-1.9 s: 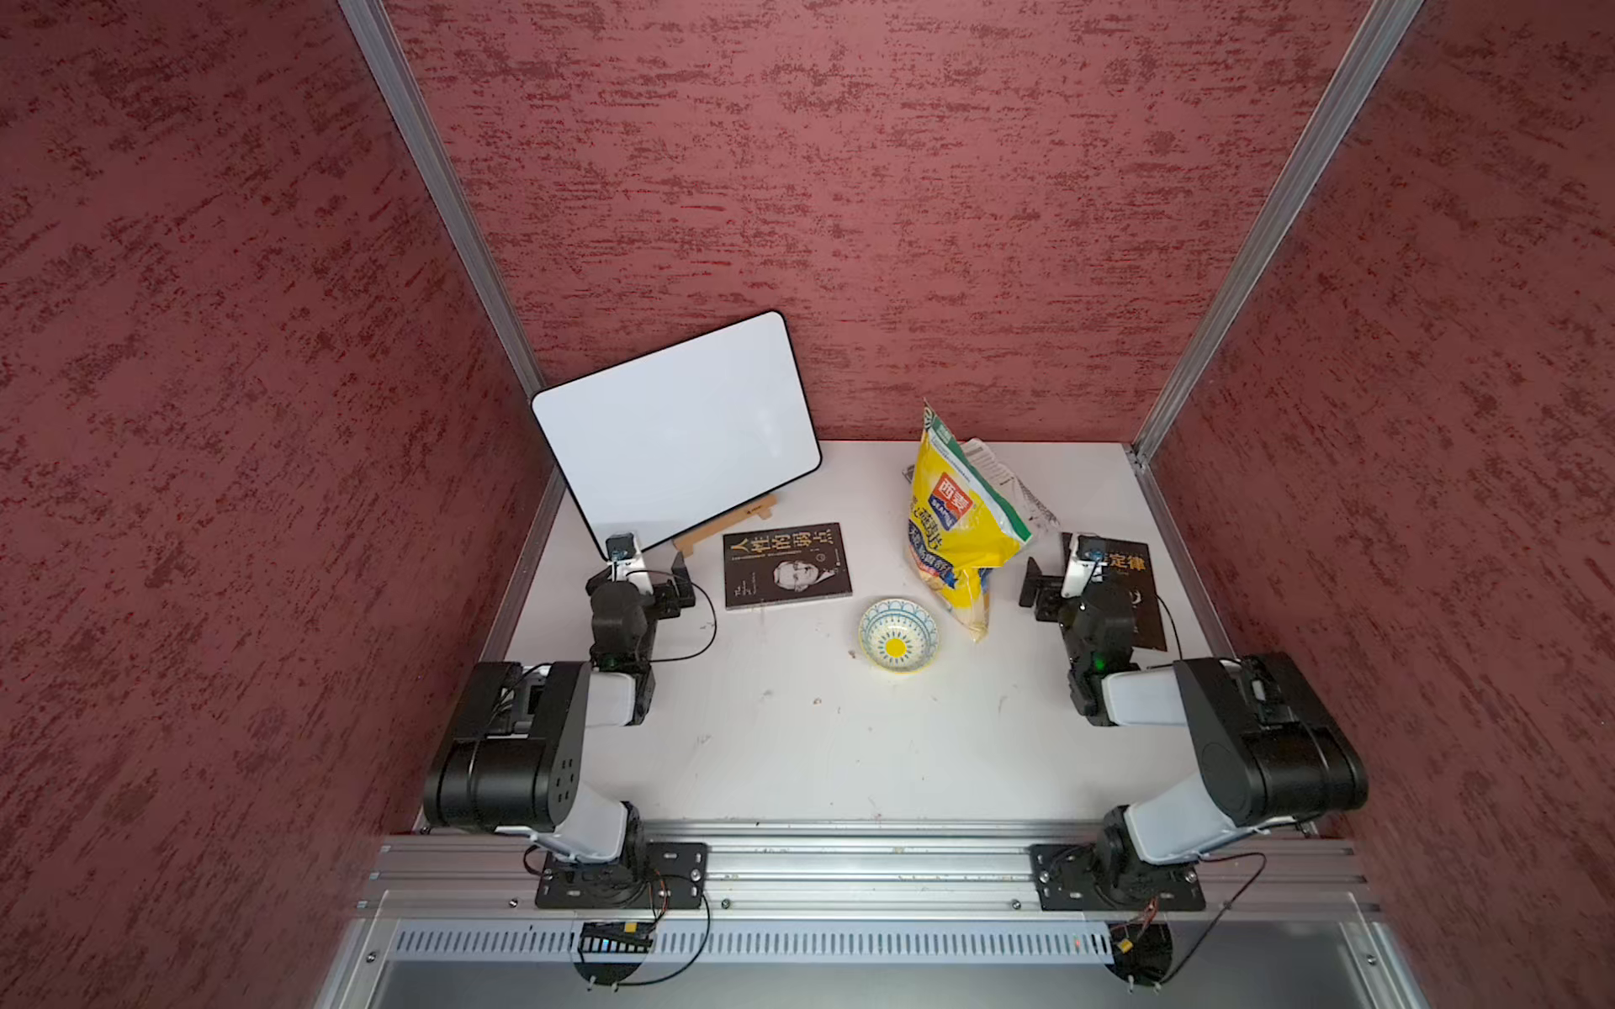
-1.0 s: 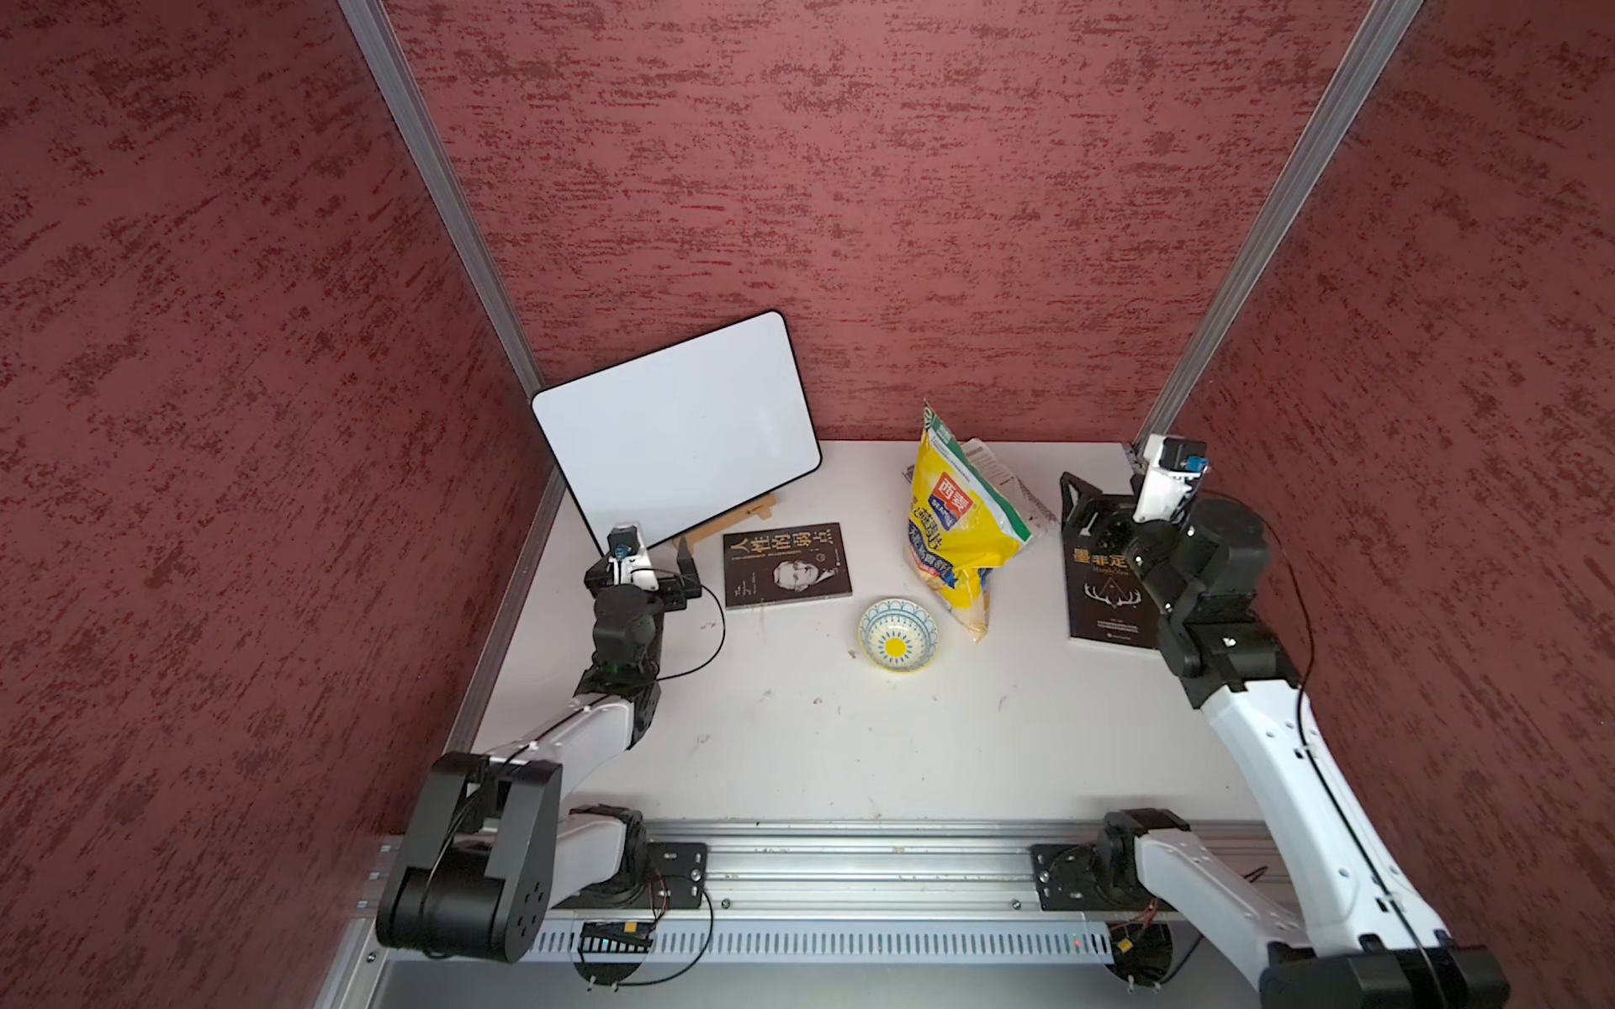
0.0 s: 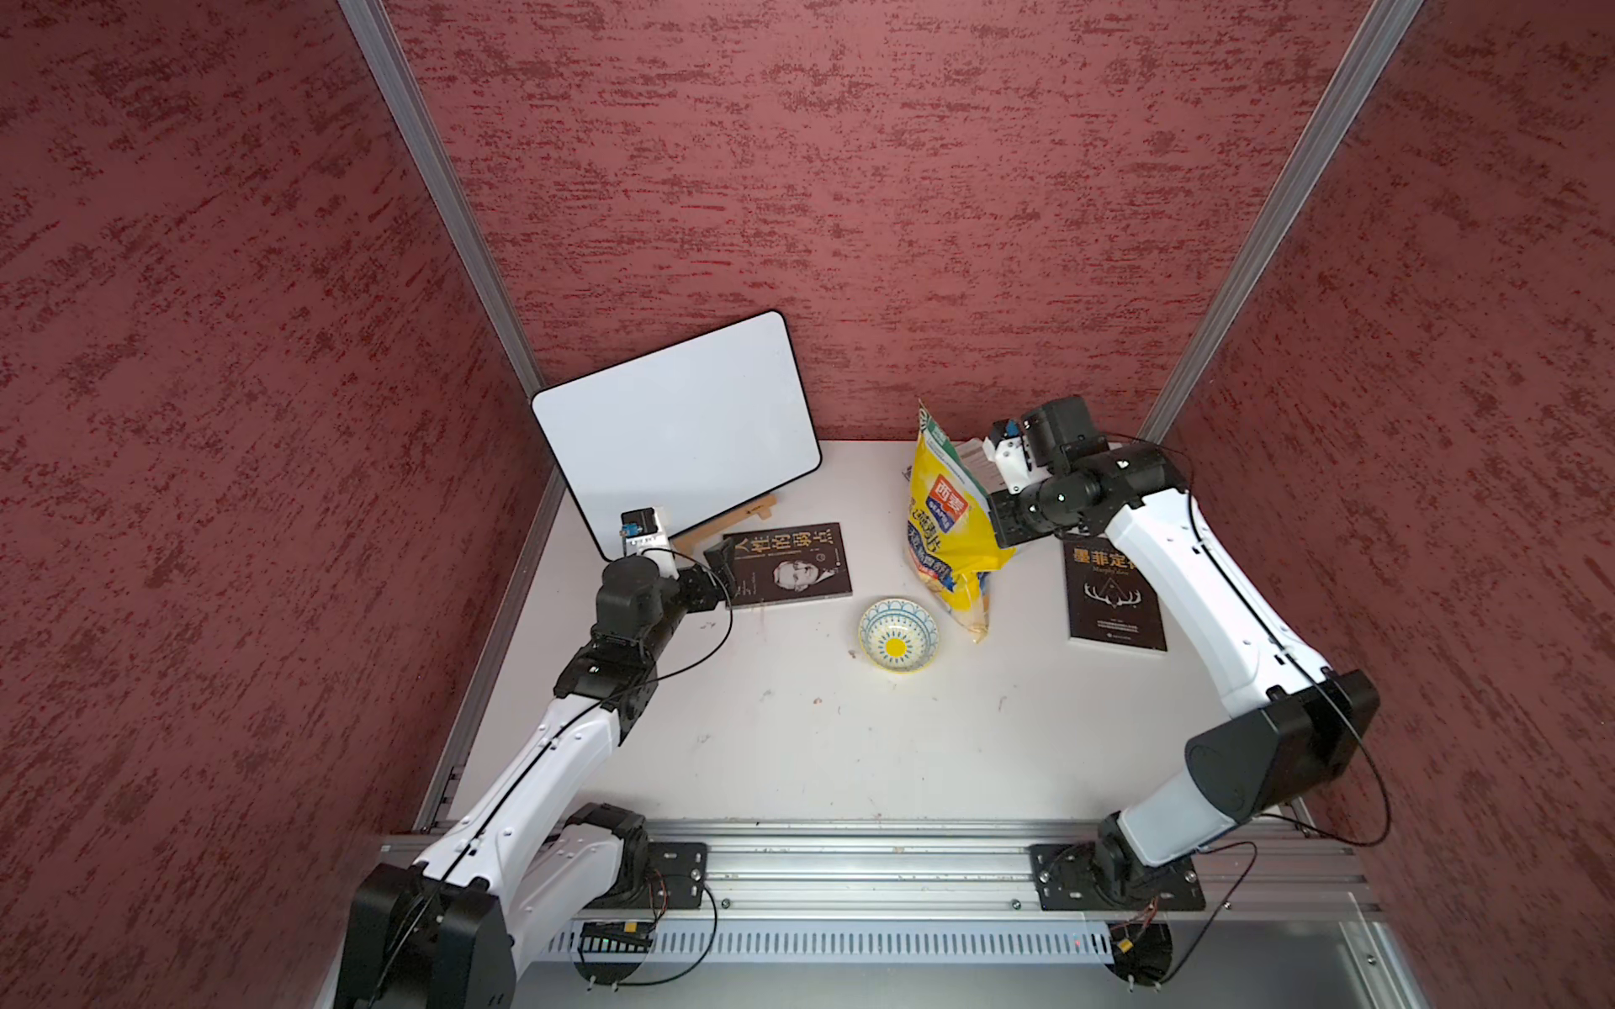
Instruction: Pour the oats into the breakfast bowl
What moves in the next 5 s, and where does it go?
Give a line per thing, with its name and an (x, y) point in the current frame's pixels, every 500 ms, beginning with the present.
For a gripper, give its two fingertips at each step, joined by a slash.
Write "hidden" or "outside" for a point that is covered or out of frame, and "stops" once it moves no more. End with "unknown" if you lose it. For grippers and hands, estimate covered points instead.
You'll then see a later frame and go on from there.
yellow bag of oats: (954, 525) (954, 581) (955, 608) stops
robot's left gripper: (674, 553)/(732, 544) (699, 542)/(759, 540) (741, 542)/(802, 550) (830, 552)/(889, 574) (843, 549)/(902, 574) stops
robot's right gripper: (997, 523)/(997, 523) (988, 562)/(989, 562) (967, 567)/(994, 564) (982, 505)/(1001, 507) (981, 519)/(994, 520) stops

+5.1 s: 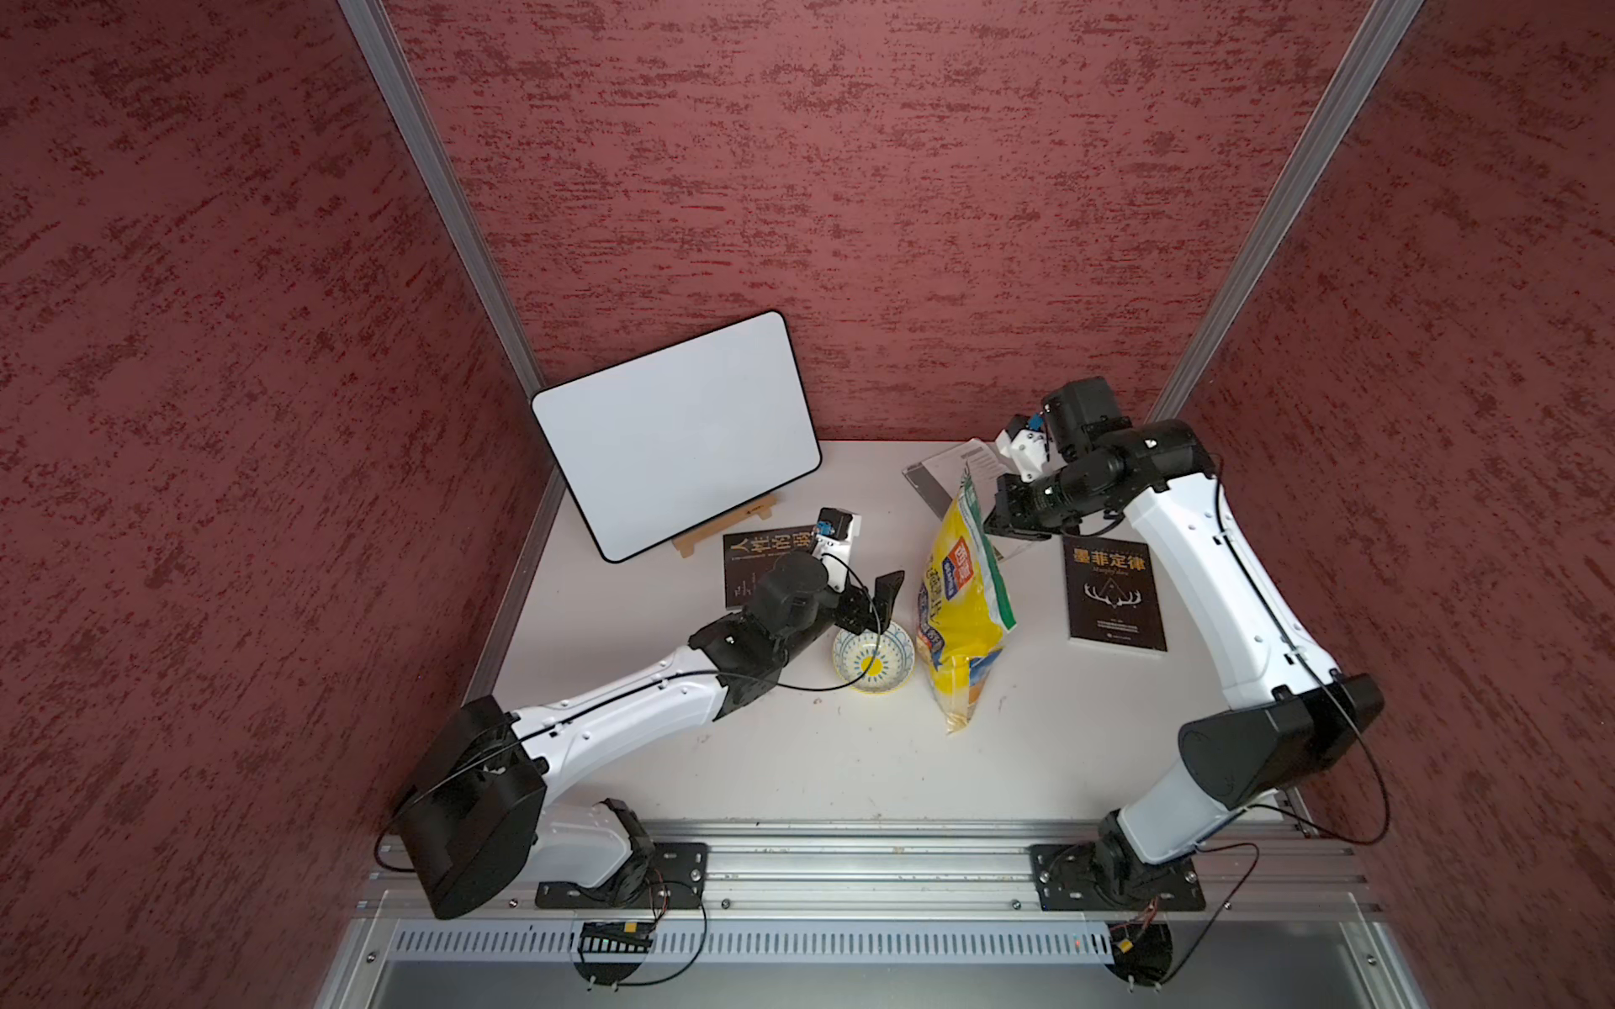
robot's left gripper: (843, 552)/(902, 575) (854, 538)/(914, 562) (894, 513)/(952, 527) (902, 539)/(954, 549) (902, 540)/(955, 549) (902, 540)/(955, 549) (904, 525)/(955, 530) (925, 530)/(966, 533) (942, 531)/(949, 532) stops
robot's right gripper: (988, 527)/(990, 527) (980, 552)/(981, 552) (966, 542)/(966, 542) (982, 541)/(983, 541) (973, 540)/(983, 542) (964, 540)/(972, 542) (964, 538)/(965, 539) (967, 537)/(968, 537) (972, 538)/(973, 538) (964, 533)/(978, 536) (952, 528)/(970, 531)

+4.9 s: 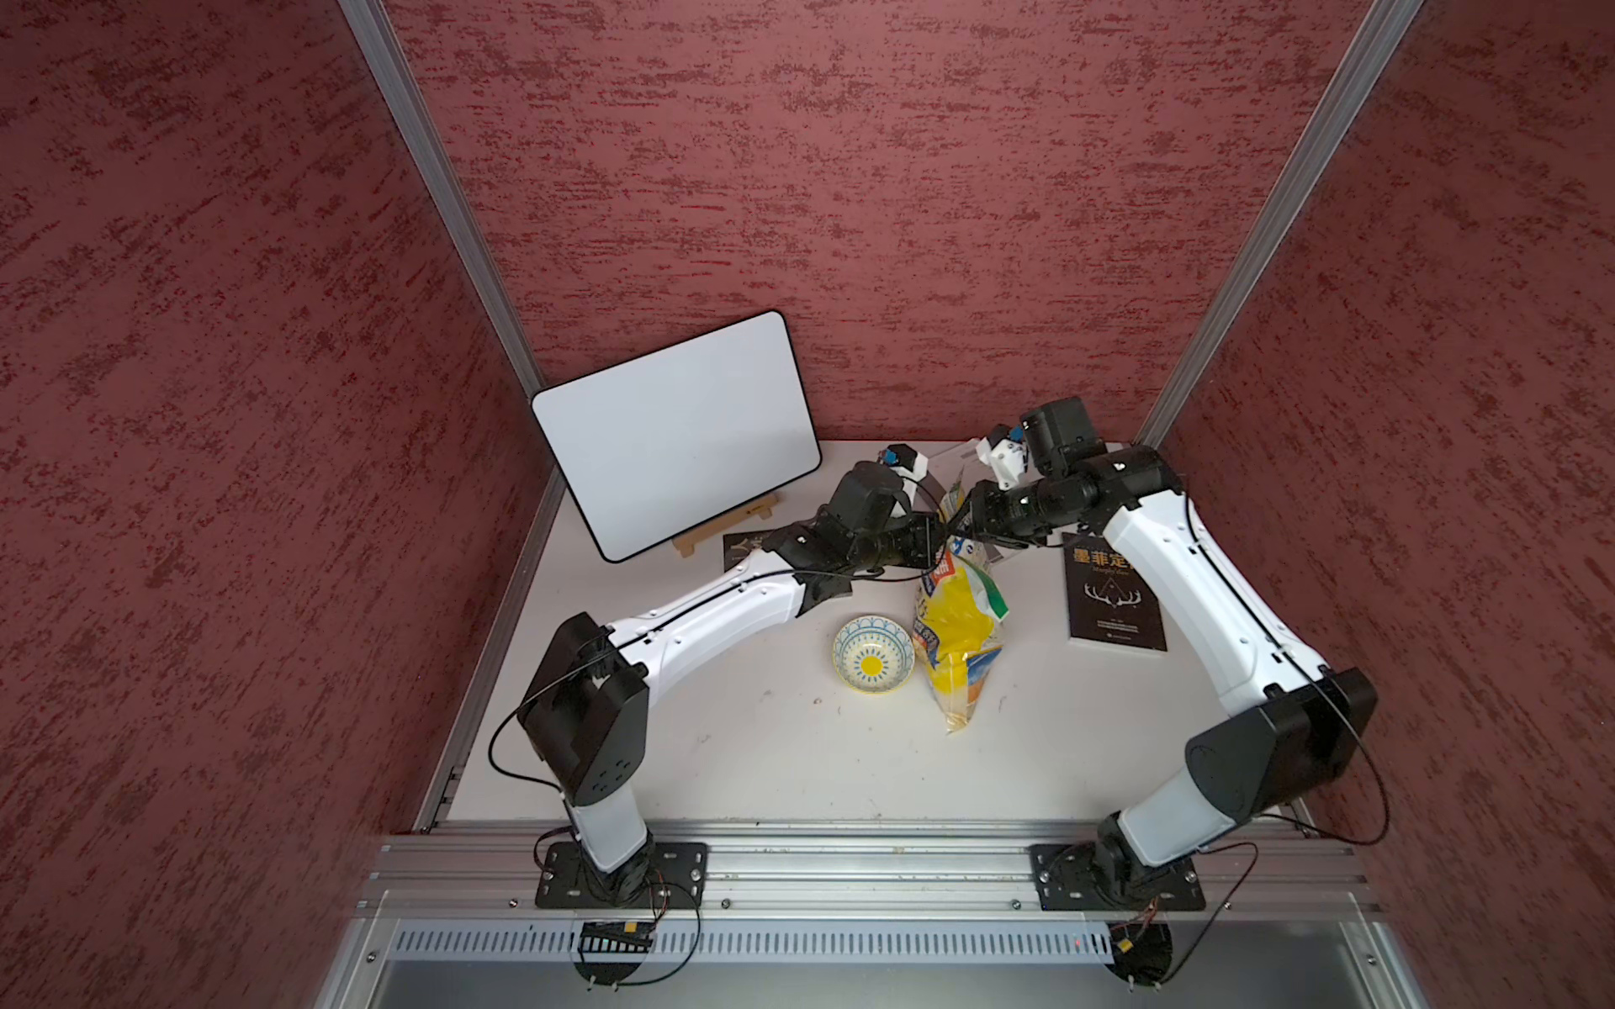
robot's left gripper: (947, 532)/(949, 532) (948, 532)/(950, 532) (948, 533)/(949, 533) (948, 533)/(949, 533) (948, 533)/(949, 533) (948, 535)/(949, 535) (948, 535)/(949, 535) (947, 534)/(949, 535) (939, 525)/(941, 526) (923, 499)/(958, 503) (935, 526)/(940, 527)

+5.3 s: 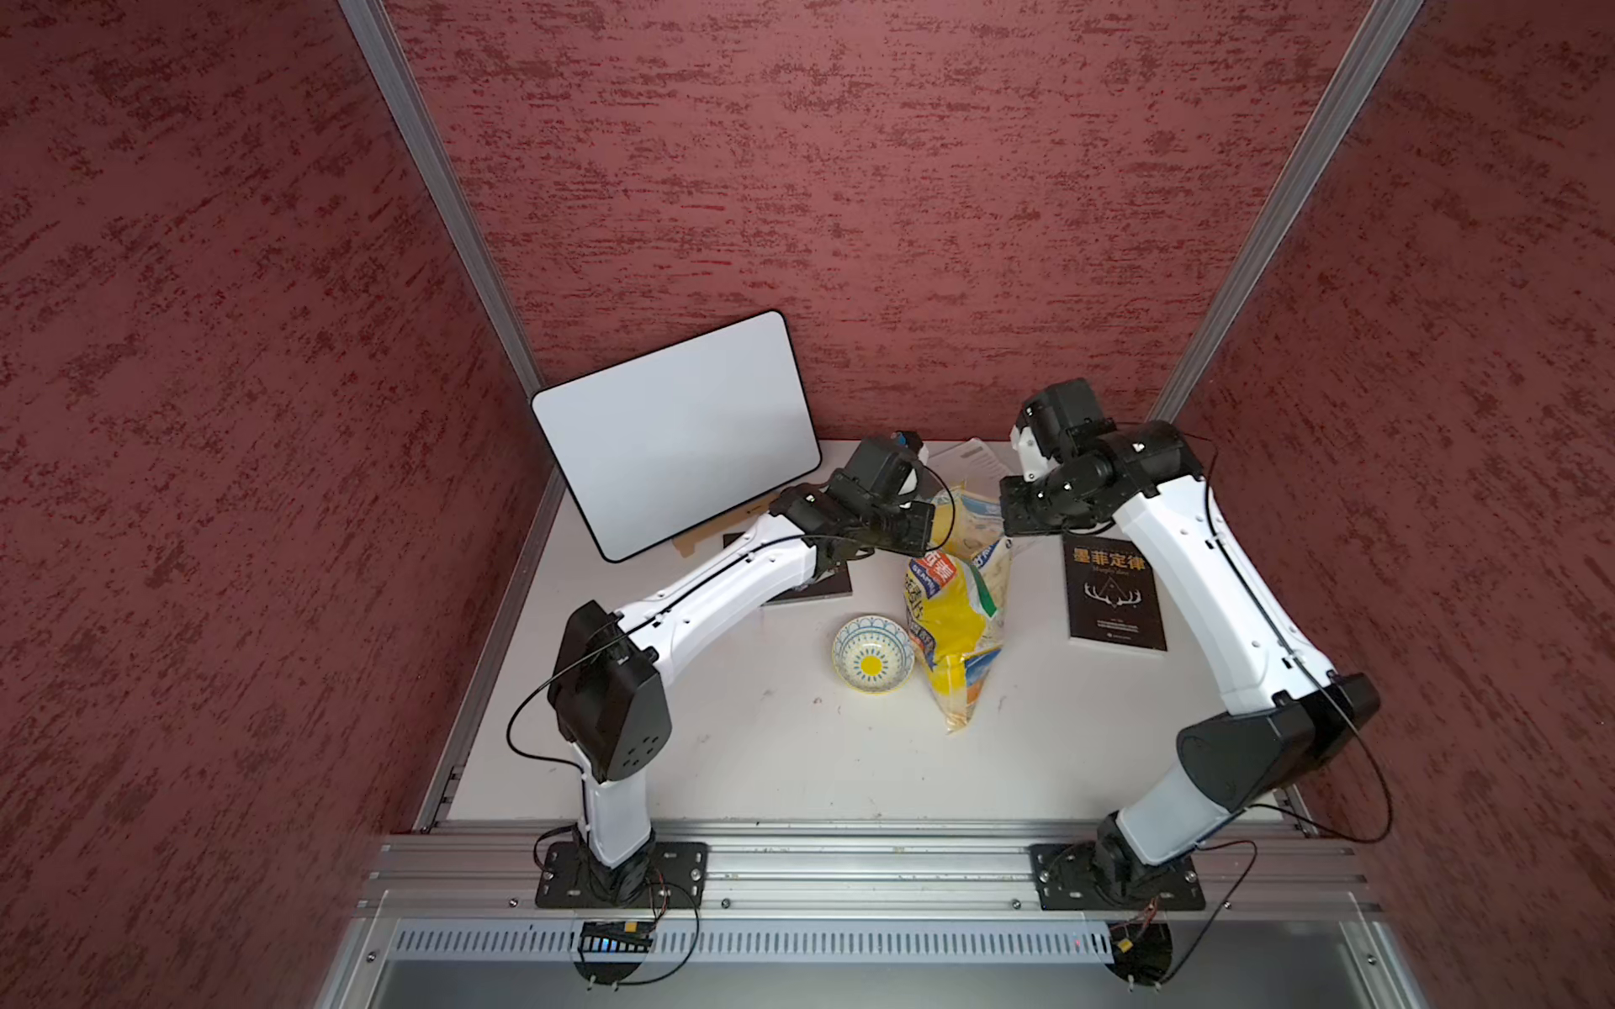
yellow bag of oats: (956, 600) (972, 587) (978, 578) (977, 579) (979, 579) (981, 578) (971, 580) stops
robot's left gripper: (922, 524)/(923, 524) (909, 516)/(916, 518) (896, 498)/(930, 505) (961, 467)/(997, 477) (969, 496)/(972, 496) (946, 507)/(947, 507) (923, 530)/(925, 530) (897, 504)/(927, 512) (822, 538)/(861, 544) (816, 604)/(852, 609) (818, 622)/(852, 625)
robot's right gripper: (1020, 518)/(1020, 518) (1043, 503)/(1045, 503) (1005, 497)/(1058, 496) (1006, 514)/(1058, 520) (1036, 536)/(1046, 537) (1064, 539)/(1065, 539) (1035, 506)/(1035, 506) (1014, 495)/(1031, 490) (1023, 511)/(1081, 493) (1022, 564)/(1087, 543) (1019, 582)/(1083, 565)

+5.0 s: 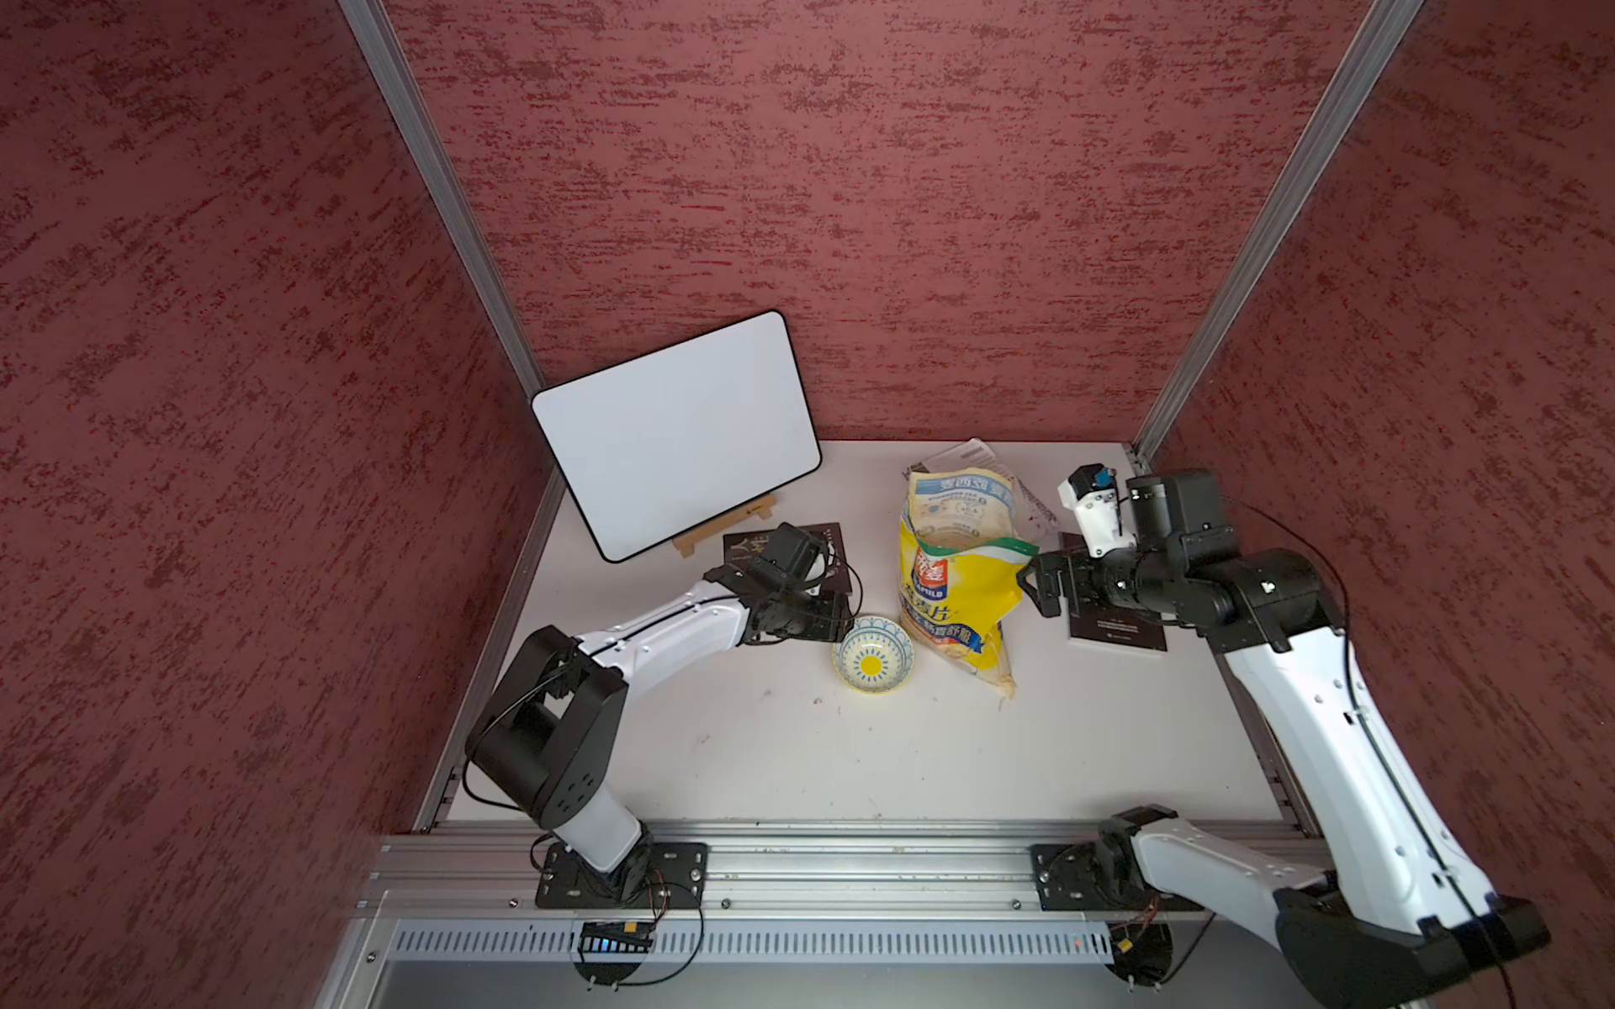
robot's left gripper: (818, 622)/(852, 625) (799, 587)/(834, 590) (783, 508)/(824, 520) (792, 490)/(836, 510) (817, 505)/(857, 534) (838, 512)/(873, 543) (873, 520)/(902, 555) (830, 500)/(866, 528) (820, 509)/(857, 537) (812, 517)/(850, 544) (808, 516)/(847, 543)
robot's right gripper: (1020, 579)/(1085, 562) (1000, 572)/(1021, 558) (1015, 549)/(1016, 549) (1002, 563)/(1020, 536) (986, 584)/(1022, 543) (984, 587)/(1025, 553) (1006, 560)/(1007, 559) (979, 577)/(979, 577) (955, 611)/(1010, 595) (942, 659)/(997, 640) (920, 655)/(976, 637)

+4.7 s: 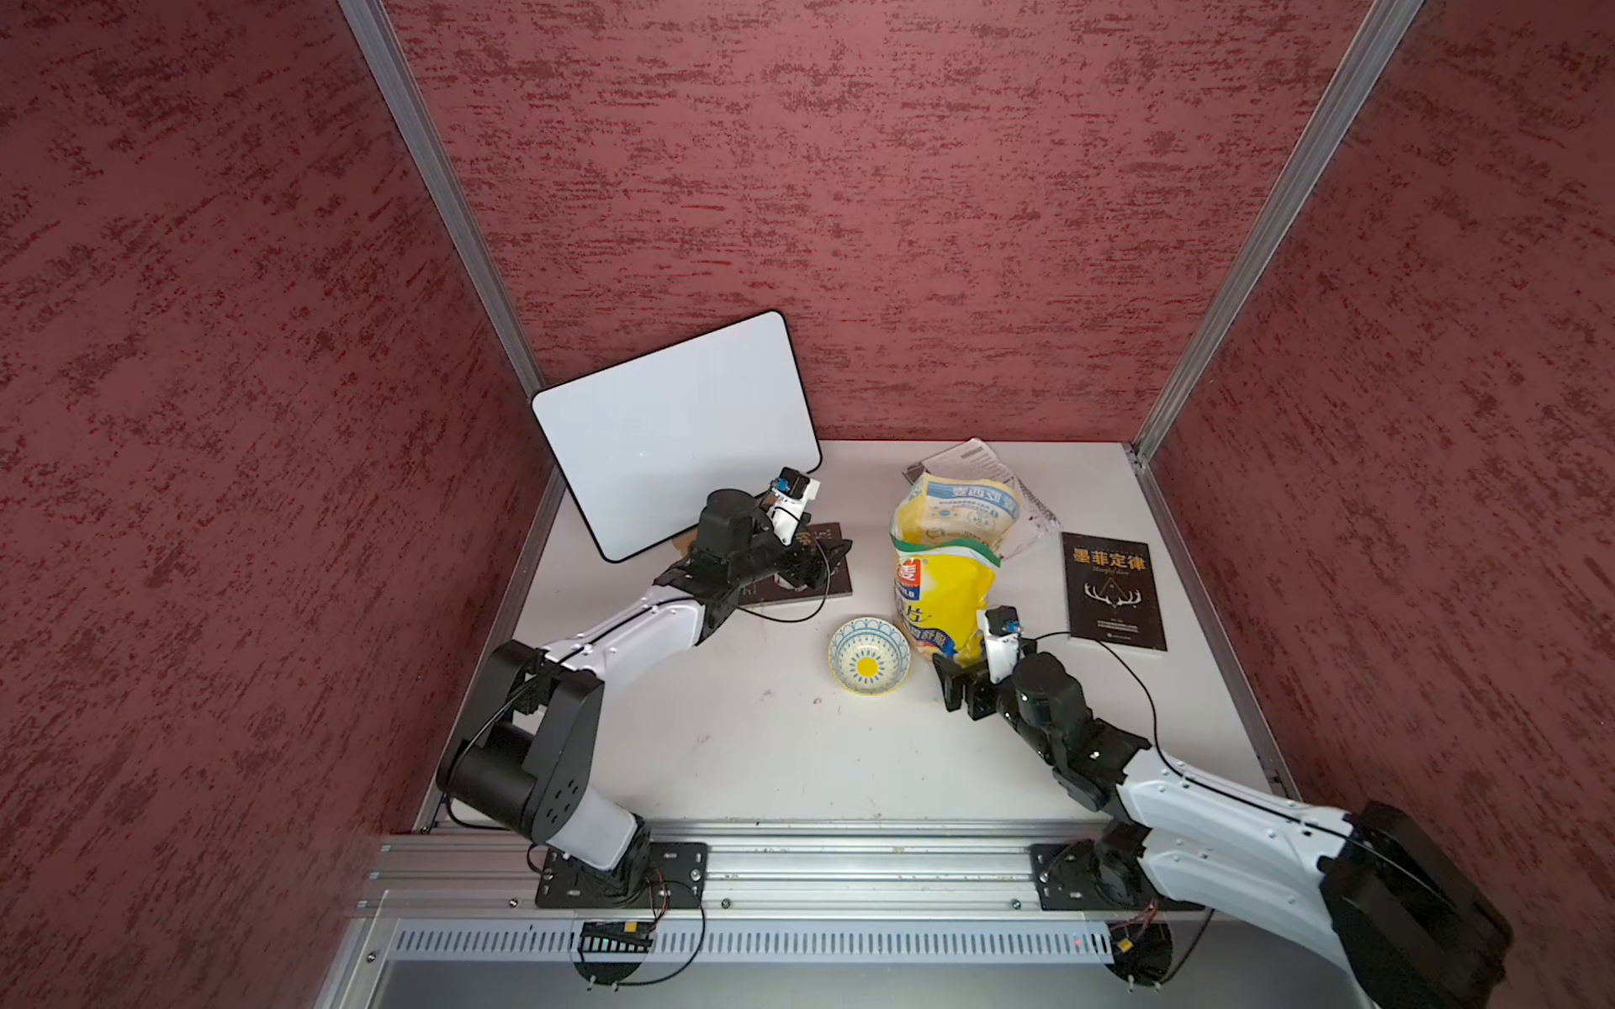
patterned breakfast bowl: (868, 653) (865, 653) (865, 653) (865, 653) (865, 653) (865, 653) (865, 653) (865, 653) (870, 655) (871, 656) (828, 647)
robot's left gripper: (810, 517)/(849, 544) (808, 517)/(847, 544) (804, 523)/(844, 551) (800, 525)/(841, 551) (794, 535)/(835, 561) (796, 583)/(838, 603) (794, 614)/(837, 623) (806, 642)/(837, 643) (835, 643)/(849, 644) (840, 644)/(842, 644) (796, 638)/(799, 638)
robot's right gripper: (933, 660)/(988, 639) (912, 646)/(968, 632) (902, 629)/(956, 618) (916, 620)/(942, 615) (937, 607)/(946, 604) (988, 621)/(997, 617) (1012, 652)/(1021, 646) (1009, 656)/(1017, 649) (1005, 655)/(1013, 648) (998, 655)/(1006, 648) (991, 655)/(999, 647)

